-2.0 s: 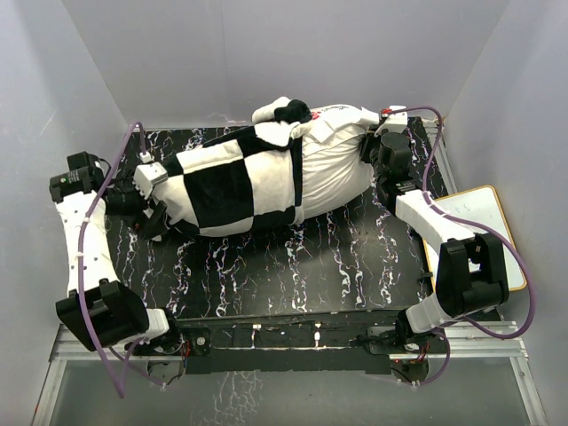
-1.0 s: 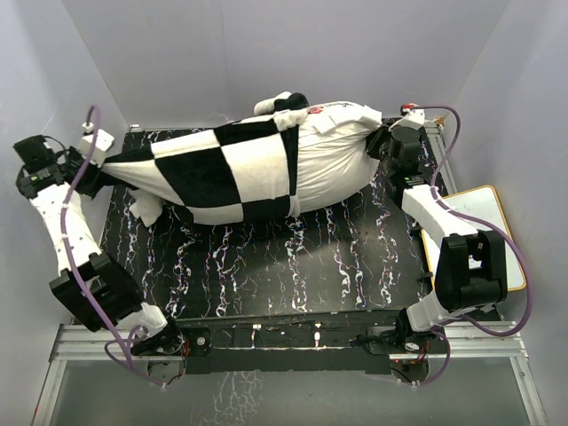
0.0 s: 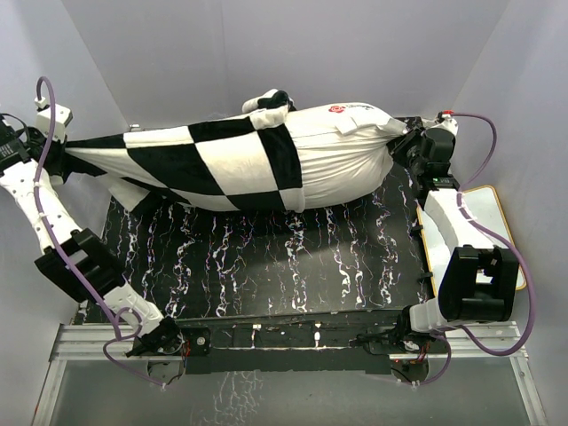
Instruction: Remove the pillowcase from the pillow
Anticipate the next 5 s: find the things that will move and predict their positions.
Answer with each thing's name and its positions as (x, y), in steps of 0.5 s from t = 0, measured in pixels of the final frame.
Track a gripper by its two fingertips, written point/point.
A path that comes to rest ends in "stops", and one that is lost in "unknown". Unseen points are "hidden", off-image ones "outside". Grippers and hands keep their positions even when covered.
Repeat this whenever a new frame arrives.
white pillow: (293, 159) (323, 160) (316, 171) (281, 177) (268, 170) (269, 162) (269, 162) (271, 160) (271, 167) (279, 175) (262, 179)
black-and-white checkered pillowcase: (206, 162) (247, 161) (245, 168) (222, 182) (221, 179) (228, 170) (229, 170) (227, 162) (207, 163) (218, 172) (204, 176)
robot's left gripper: (59, 160)/(60, 160) (103, 131)/(104, 132) (132, 141)/(133, 141) (126, 151)/(127, 152) (137, 161)/(163, 170) (162, 198)/(180, 220) (163, 222)/(181, 243) (160, 230)/(161, 231) (104, 208)/(105, 209) (136, 214)/(154, 229) (161, 121)/(182, 139)
robot's right gripper: (394, 141)/(397, 144) (424, 143)/(427, 146) (421, 161)/(425, 164) (383, 153)/(387, 155) (367, 135)/(371, 137) (358, 125)/(362, 126) (356, 125)/(360, 126) (365, 129)/(369, 130) (367, 142)/(371, 143) (372, 145)/(376, 146) (352, 135)/(357, 135)

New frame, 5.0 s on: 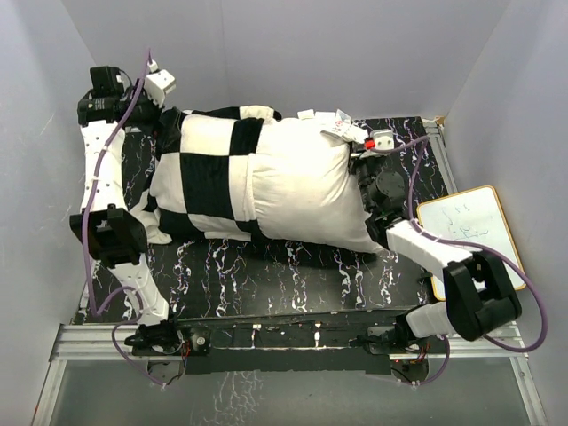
white pillow: (261, 179) (253, 186) (254, 194) (259, 197) (254, 197) (250, 199) (249, 200) (247, 200) (251, 192) (257, 183) (263, 176)
black-and-white checkered pillowcase: (203, 177) (200, 181) (196, 200) (195, 203) (191, 203) (187, 205) (182, 209) (176, 214) (181, 212) (186, 197) (187, 181)
robot's left gripper: (160, 117)/(181, 135) (179, 143)/(192, 163) (178, 197)/(178, 198) (154, 190)/(155, 191) (208, 115)/(230, 139) (242, 135)/(264, 155) (214, 132)/(237, 155) (174, 134)/(197, 154) (170, 117)/(195, 140) (241, 156)/(257, 187) (239, 179)/(259, 205)
robot's right gripper: (352, 135)/(357, 135) (331, 147)/(336, 145) (356, 148)/(361, 148) (359, 158)/(364, 158) (353, 158)/(358, 158) (343, 162)/(348, 161) (347, 164)/(352, 163) (346, 164)/(351, 163) (338, 145)/(342, 145) (350, 148)/(354, 148) (350, 150)/(354, 151)

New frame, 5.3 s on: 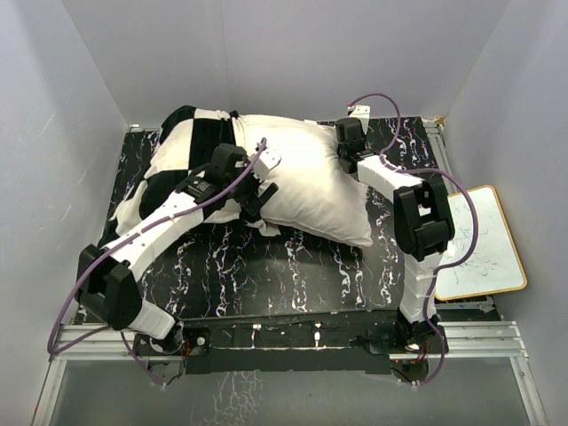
white pillow: (266, 172) (268, 168) (270, 164) (272, 162) (274, 159) (272, 157) (270, 155) (256, 164) (241, 175) (238, 179) (249, 183)
black-and-white checkered pillowcase: (188, 173) (195, 166) (200, 161) (200, 159) (200, 158) (197, 154) (196, 145) (185, 152) (172, 156) (169, 168) (179, 202)
robot's left gripper: (244, 178)/(265, 201) (202, 170)/(222, 194) (144, 189)/(169, 209) (232, 184)/(247, 211) (247, 170)/(266, 195) (241, 168)/(260, 193) (150, 166)/(173, 182) (155, 149)/(183, 166) (147, 120)/(175, 135) (187, 141)/(201, 152) (209, 195)/(213, 199)
robot's right gripper: (350, 150)/(354, 151) (351, 150)/(354, 150) (352, 148)/(356, 149) (350, 148)/(354, 148) (350, 151)/(353, 151) (350, 152)/(354, 152) (351, 153)/(355, 154) (343, 149)/(347, 149) (305, 145)/(309, 142) (310, 157)/(313, 154) (329, 110)/(333, 109)

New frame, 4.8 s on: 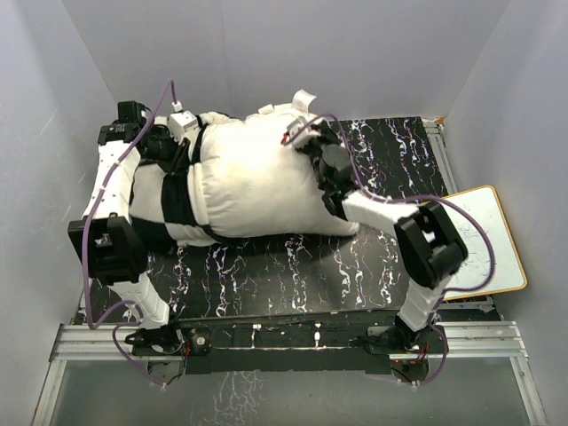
white pillow: (244, 179) (257, 189) (257, 192) (260, 193) (266, 192) (272, 192) (279, 191) (299, 188) (310, 186) (310, 186) (302, 183)
black-and-white checkered pillowcase: (172, 188) (189, 222) (189, 220) (189, 219) (191, 217) (194, 214) (198, 211) (213, 203) (222, 199) (221, 199) (209, 196)
robot's left gripper: (193, 169)/(195, 171) (185, 174)/(202, 194) (117, 186)/(137, 202) (145, 197)/(160, 214) (146, 208)/(146, 208) (117, 192)/(117, 192) (114, 214)/(115, 215) (94, 215)/(99, 217) (182, 206)/(193, 231) (194, 235)/(202, 260) (173, 242)/(174, 243)
robot's right gripper: (318, 121)/(322, 119) (341, 107)/(346, 106) (343, 111)/(348, 110) (337, 112)/(342, 111) (344, 117)/(349, 116) (365, 123)/(370, 123) (384, 128)/(389, 128) (404, 138)/(409, 138) (412, 145)/(417, 146) (403, 144)/(407, 144) (397, 139)/(401, 140)

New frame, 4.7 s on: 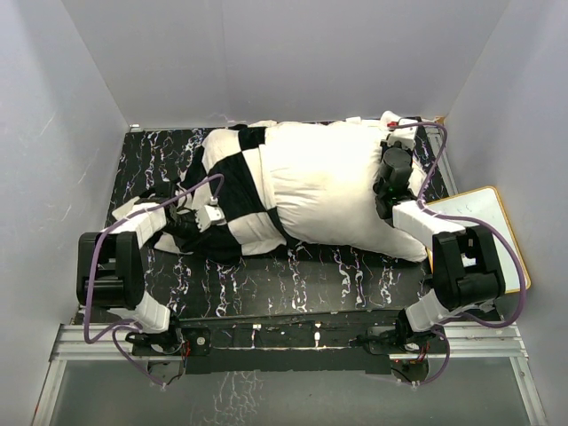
white pillow: (310, 185) (295, 181) (286, 178) (295, 185) (315, 194) (326, 195) (308, 193) (297, 193) (284, 193) (278, 193) (279, 193)
black-and-white checkered pillowcase: (220, 199) (200, 193) (183, 188) (177, 186) (166, 184) (143, 178) (141, 148) (161, 174) (159, 190) (154, 189) (152, 187)
robot's left gripper: (195, 243)/(198, 250) (146, 237)/(146, 238) (110, 235)/(111, 236) (85, 215)/(86, 215) (69, 188)/(71, 188) (27, 161)/(29, 161) (90, 55)/(92, 55) (114, 136)/(122, 138) (137, 178)/(167, 188) (131, 179)/(163, 183) (149, 200)/(177, 198)
robot's right gripper: (401, 143)/(405, 143) (387, 139)/(391, 139) (382, 137)/(387, 138) (387, 147)/(392, 148) (416, 159)/(419, 162) (436, 163)/(439, 166) (404, 157)/(407, 159) (391, 157)/(395, 159) (363, 155)/(381, 161) (391, 151)/(422, 165) (407, 190)/(436, 207)

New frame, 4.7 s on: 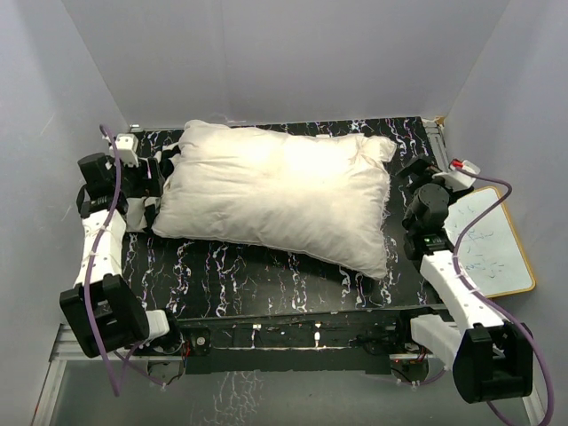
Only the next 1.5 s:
robot's left gripper: (134, 177)/(165, 179) (158, 209)/(183, 207) (165, 203)/(193, 202) (165, 200)/(194, 198)
robot's right gripper: (416, 156)/(445, 176) (399, 206)/(427, 222) (381, 211)/(411, 218) (373, 208)/(403, 209)

